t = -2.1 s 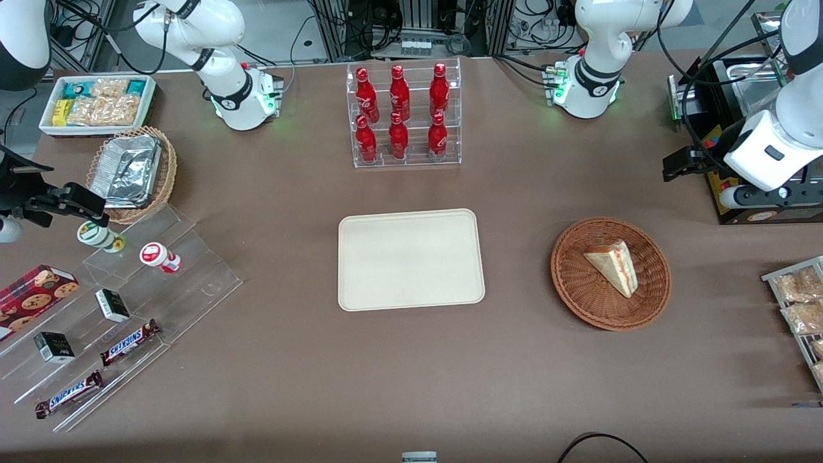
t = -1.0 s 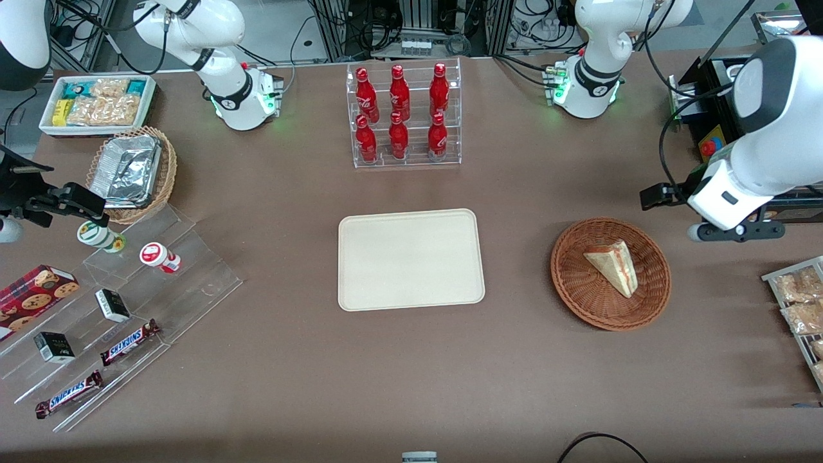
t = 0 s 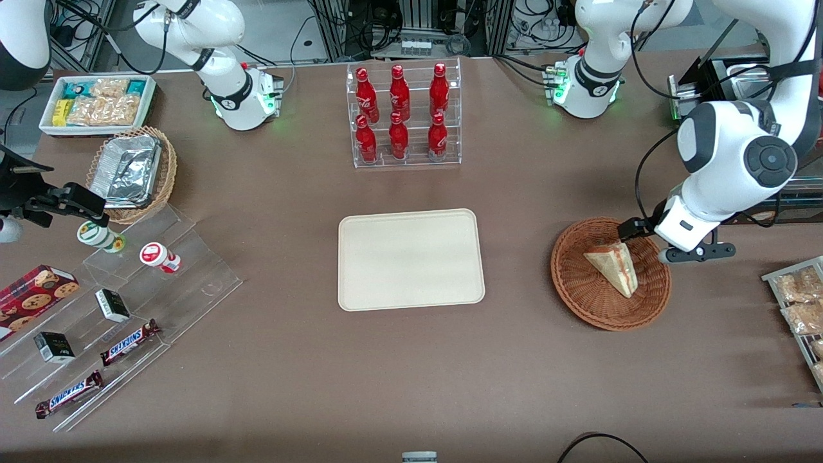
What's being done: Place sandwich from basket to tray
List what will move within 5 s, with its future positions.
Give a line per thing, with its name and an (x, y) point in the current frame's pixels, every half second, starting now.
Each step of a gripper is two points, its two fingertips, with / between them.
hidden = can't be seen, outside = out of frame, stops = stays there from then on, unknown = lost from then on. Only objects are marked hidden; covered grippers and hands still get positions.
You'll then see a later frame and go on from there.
wrapped triangular sandwich: (615, 266) (615, 266) (615, 266) (615, 266) (615, 266) (615, 266) (610, 266) (593, 267) (539, 262) (476, 261) (435, 260)
gripper: (623, 239)/(661, 235) (618, 258)/(648, 240) (615, 264)/(640, 242) (601, 263)/(627, 242) (599, 263)/(624, 242) (602, 262)/(619, 248) (610, 257)/(617, 251) (597, 256)/(602, 253) (538, 242)/(544, 240) (469, 244)/(475, 244) (431, 241)/(436, 240)

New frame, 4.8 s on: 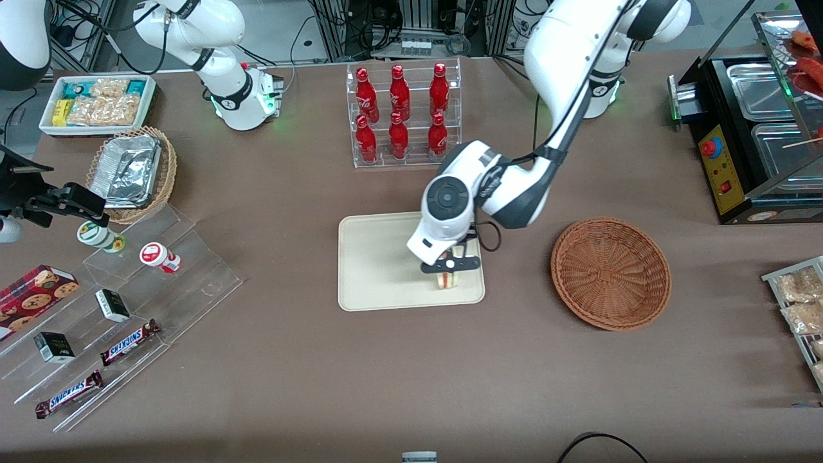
wrapped triangular sandwich: (445, 261) (426, 260) (414, 260) stops
gripper: (443, 243)/(449, 243) (423, 243)/(428, 243) (410, 242)/(415, 241) (408, 243)/(414, 243) (408, 245)/(414, 244) (402, 246)/(419, 243) (390, 247)/(425, 241) (425, 244)/(464, 243) (526, 243)/(570, 247) (601, 229)/(647, 233) (622, 202)/(670, 205)

